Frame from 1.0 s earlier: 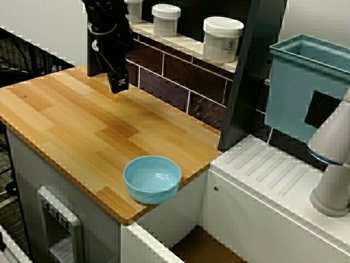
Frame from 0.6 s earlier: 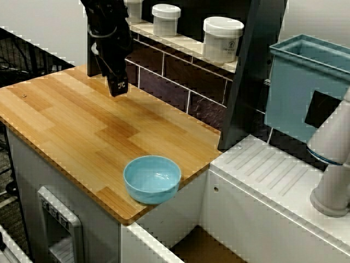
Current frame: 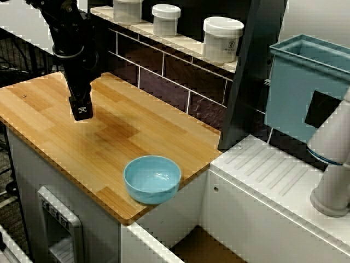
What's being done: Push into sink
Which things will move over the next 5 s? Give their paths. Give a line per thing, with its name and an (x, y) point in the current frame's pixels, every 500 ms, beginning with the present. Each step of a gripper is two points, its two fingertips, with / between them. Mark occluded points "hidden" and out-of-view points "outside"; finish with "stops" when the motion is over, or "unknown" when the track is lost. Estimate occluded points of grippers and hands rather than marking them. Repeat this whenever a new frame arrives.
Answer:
light blue bowl: (152, 180) (152, 180) (152, 180) (152, 180) (152, 180) (152, 180) (158, 179) (179, 190) (201, 229) (202, 232) (204, 235)
black robot gripper: (81, 117)/(84, 119) (87, 132)/(90, 134) (101, 142)/(107, 143) (105, 158)/(113, 157) (104, 166)/(113, 166) (102, 176)/(110, 178) (109, 184)/(116, 187) (132, 186)/(138, 189) (144, 185)/(152, 187) (152, 180)/(160, 181) (160, 175)/(169, 175)

